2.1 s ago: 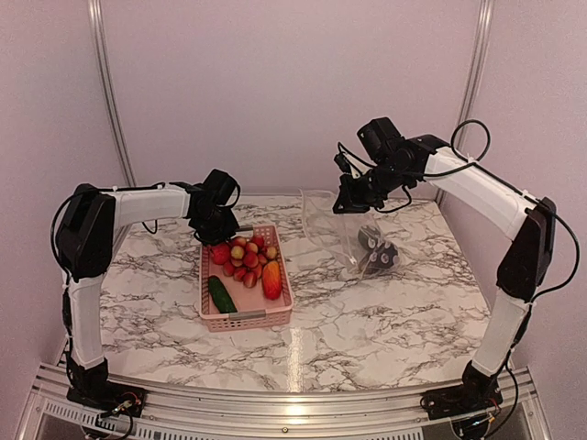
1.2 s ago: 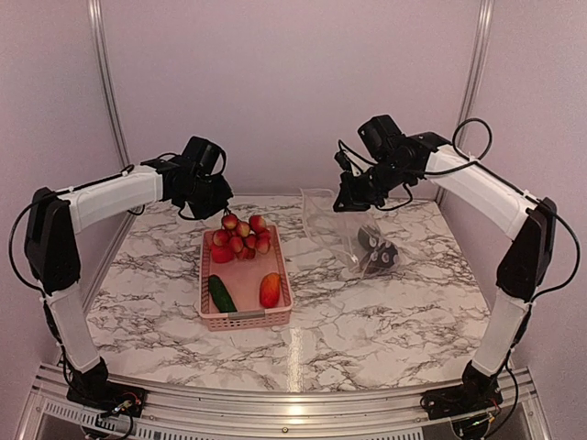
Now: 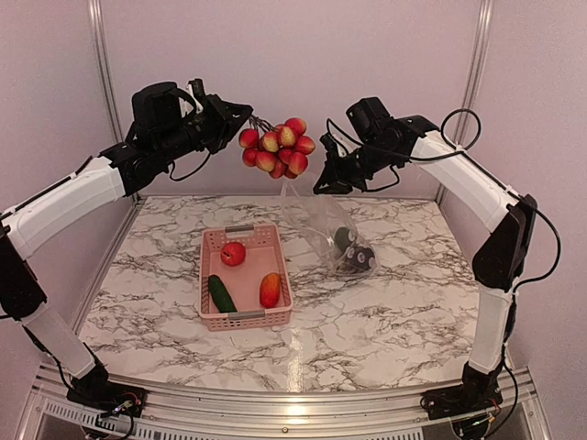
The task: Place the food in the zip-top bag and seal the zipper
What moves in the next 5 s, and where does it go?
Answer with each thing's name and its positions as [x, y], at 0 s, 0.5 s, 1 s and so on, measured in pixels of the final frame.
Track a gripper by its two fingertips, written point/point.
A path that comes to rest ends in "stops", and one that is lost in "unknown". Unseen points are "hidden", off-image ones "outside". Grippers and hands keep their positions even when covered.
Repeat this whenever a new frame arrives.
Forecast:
bunch of red lychees: [277, 148] [286, 180] [283, 190] [291, 200] [297, 205] [301, 209] [303, 214] [310, 234] [312, 243] [318, 240] [336, 228]
clear zip-top bag: [328, 226] [324, 228] [323, 227] [319, 224] [319, 228] [317, 230] [314, 231] [310, 234] [309, 233] [315, 226] [334, 212]
dark purple eggplant: [360, 258] [350, 260] [348, 261] [347, 262] [345, 267] [340, 270] [333, 272] [329, 275] [329, 277] [333, 273] [345, 261]
robot's left gripper: [250, 112]/[251, 109] [263, 144]/[264, 142] [261, 156]/[262, 154] [280, 159]/[282, 158] [303, 158]/[305, 158] [317, 157]/[319, 158] [317, 174]/[318, 175] [291, 165]/[308, 164] [262, 134]/[285, 125] [256, 190]/[276, 183] [292, 198]/[292, 198]
robot's right gripper: [315, 191]/[315, 191] [315, 185]/[315, 185] [319, 182]/[319, 182] [319, 181]/[319, 181] [316, 179]/[316, 179] [315, 178]/[315, 178] [315, 178]/[315, 178] [315, 177]/[315, 178] [315, 180]/[315, 180] [313, 180]/[313, 180] [330, 184]/[331, 184]

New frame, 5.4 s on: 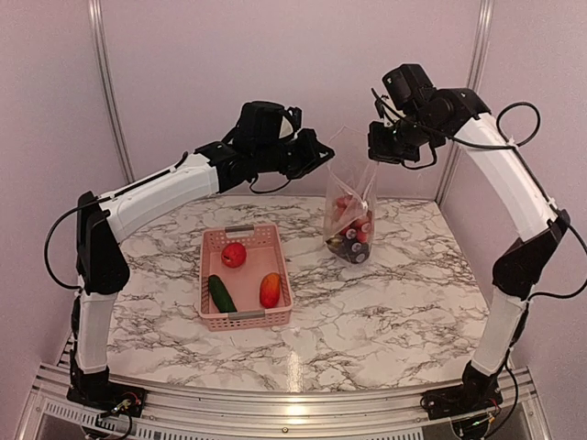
bunch of red lychees: [351, 216] [340, 231] [316, 244] [306, 249] [310, 246] [362, 228] [373, 244] [365, 256] stops
clear zip-top bag: [350, 200] [341, 215] [321, 231] [312, 238] [315, 233] [363, 217] [370, 232] [361, 242] stops
dark purple eggplant: [355, 250] [353, 259] [338, 268] [332, 271] [334, 271] [387, 243] [399, 260] [391, 275] stops
robot's left gripper: [331, 155]/[331, 155] [313, 217]/[313, 217] [286, 192]/[286, 192] [284, 193]/[284, 193] [288, 192]/[288, 192] [280, 194]/[296, 185] [260, 207]/[278, 200] [238, 187]/[270, 183] [213, 189]/[250, 184] [217, 227]/[245, 227] [223, 235]/[248, 241]
robot's right gripper: [373, 157]/[373, 157] [346, 203]/[347, 203] [316, 205]/[320, 205] [307, 214]/[313, 214] [332, 194]/[332, 194] [389, 152]/[389, 152] [352, 199]/[352, 199] [338, 206]/[338, 206] [334, 207]/[335, 207] stops

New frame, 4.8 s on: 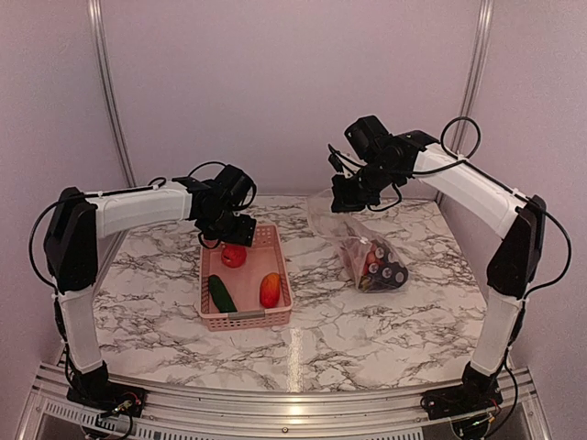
bunch of red lychees: [363, 256] [363, 256] [363, 256] [363, 256] [347, 254] [346, 254] [346, 254] [340, 254] [330, 256] [327, 257] [328, 251]
red apple: [233, 255] [233, 255] [235, 254] [240, 223] [302, 183] [317, 196] [315, 208] [323, 215] [336, 234] [320, 241] [323, 235]
clear zip-top bag: [359, 243] [359, 243] [359, 243] [359, 243] [348, 241] [348, 240] [348, 240] [342, 240] [332, 241] [331, 241] [335, 235]
dark purple eggplant: [391, 275] [391, 275] [391, 275] [391, 275] [374, 275] [372, 275] [372, 275] [367, 275] [356, 278] [356, 280] [356, 274]
robot's left gripper: [224, 235]/[250, 239] [222, 240]/[246, 248] [226, 251]/[247, 258] [229, 227]/[250, 231] [293, 183]/[310, 180] [309, 198]/[325, 194] [305, 209]/[323, 203] [309, 207]/[331, 198] [296, 182]/[327, 170] [279, 189]/[300, 180] [295, 212]/[302, 209]
robot's right gripper: [333, 209]/[333, 209] [333, 210]/[333, 210] [332, 210]/[333, 210] [333, 210]/[333, 210] [328, 197]/[328, 197] [328, 198]/[328, 198] [328, 198]/[328, 198] [327, 197]/[328, 197] [330, 191]/[330, 191] [328, 199]/[328, 199] [326, 201]/[326, 201]

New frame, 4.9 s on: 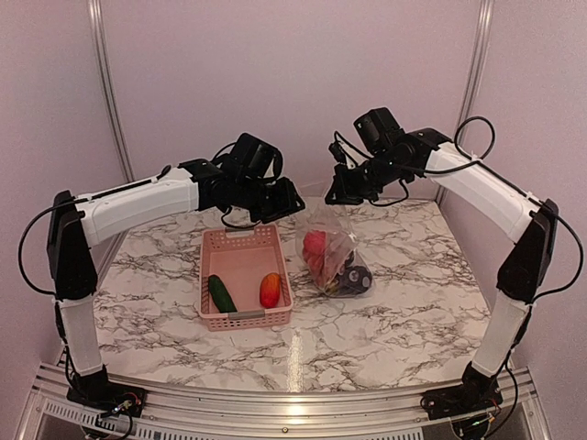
bunch of red lychees: [326, 258] [335, 231] [335, 235] [331, 247] stops
red apple: [316, 243] [344, 214] [344, 216] [332, 229] [327, 233] stops
red-orange mango: [270, 290] [270, 290] [270, 290] [270, 290] [270, 290] [270, 290] [270, 290] [270, 290] [271, 290] [270, 289] [262, 275]
clear zip-top bag: [331, 243] [345, 211] [344, 217] [334, 229] [330, 232] stops
dark purple eggplant: [356, 280] [356, 259] stops
robot's left gripper: [288, 212]/[303, 206] [324, 182]/[324, 182] [325, 181]/[341, 174] [238, 208]/[272, 206] [221, 262]/[252, 263] [251, 282]/[272, 280] [253, 291]/[275, 289] [260, 290]/[282, 288] [262, 292]/[282, 290] [263, 293]/[279, 292] [253, 282]/[269, 283]
robot's right gripper: [326, 201]/[326, 201] [350, 174]/[350, 174] [362, 183]/[362, 183] [330, 199]/[330, 199] [326, 201]/[326, 201] stops

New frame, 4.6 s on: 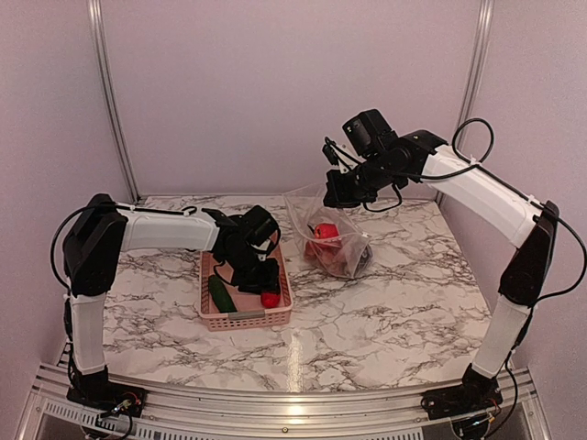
bunch of red lychees: [329, 250] [329, 250] [329, 250] [321, 254] [319, 253] [318, 251] [318, 251] [318, 251] [317, 248] [294, 226] [339, 239]
red apple: [327, 235] [325, 236] [325, 235] [320, 234] [320, 233] [321, 232] [322, 231] [322, 231] [323, 230] [313, 209] [350, 226]
red-orange mango: [270, 289] [261, 271] [276, 208] [297, 168] [293, 175] [305, 191] [316, 241] [316, 241] [320, 244] [325, 227] [353, 237]
clear zip-top bag: [329, 232] [329, 233] [329, 232] [325, 231] [326, 229] [326, 228] [326, 228] [326, 228] [326, 227] [319, 207] [348, 220]
dark purple eggplant: [359, 257] [359, 257] [358, 257] [352, 262] [349, 263] [348, 264] [348, 264] [348, 264] [348, 264] [310, 253] [367, 261]
robot's left gripper: [262, 292]/[278, 292] [253, 275]/[269, 275] [267, 215]/[283, 213] [293, 177]/[306, 173] [287, 182]/[302, 176] [294, 185]/[319, 176] [286, 167]/[313, 159] [281, 191]/[297, 186] [303, 203]/[303, 203] [319, 165]/[319, 165] [314, 185]/[330, 177]
robot's right gripper: [326, 203]/[326, 203] [325, 204]/[325, 204] [323, 201]/[323, 201] [320, 192]/[320, 192] [322, 188]/[323, 188] [323, 185]/[323, 185] [324, 184]/[324, 184] [323, 184]/[323, 184] [323, 185]/[323, 185] [350, 169]/[350, 169] [353, 176]/[353, 176]

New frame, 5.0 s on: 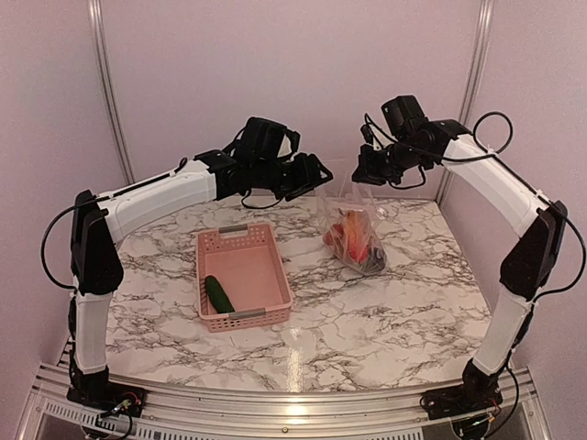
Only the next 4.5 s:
red apple: [353, 227] [348, 229] [345, 226] [342, 227] [341, 228] stops
red-orange mango: [355, 238] [341, 247] [340, 247] [338, 247] [338, 248] stops
green cucumber: [218, 296] [218, 296] [218, 296] [218, 296] [218, 296] [218, 296] [219, 296] [221, 296] [228, 294] [230, 293]
robot's left gripper: [312, 187]/[330, 178] [276, 205]/[308, 193] [254, 188]/[287, 180] [200, 174]/[232, 164] [203, 243]/[227, 235] [208, 282]/[233, 274] [212, 283]/[238, 274] [211, 289]/[237, 280] [232, 271]/[257, 267] [235, 262]/[258, 271]
robot's right gripper: [353, 178]/[353, 179] [347, 188]/[347, 188] [344, 180]/[344, 180] [342, 181]/[342, 181] [342, 181]/[342, 181] [340, 182]/[340, 182] stops

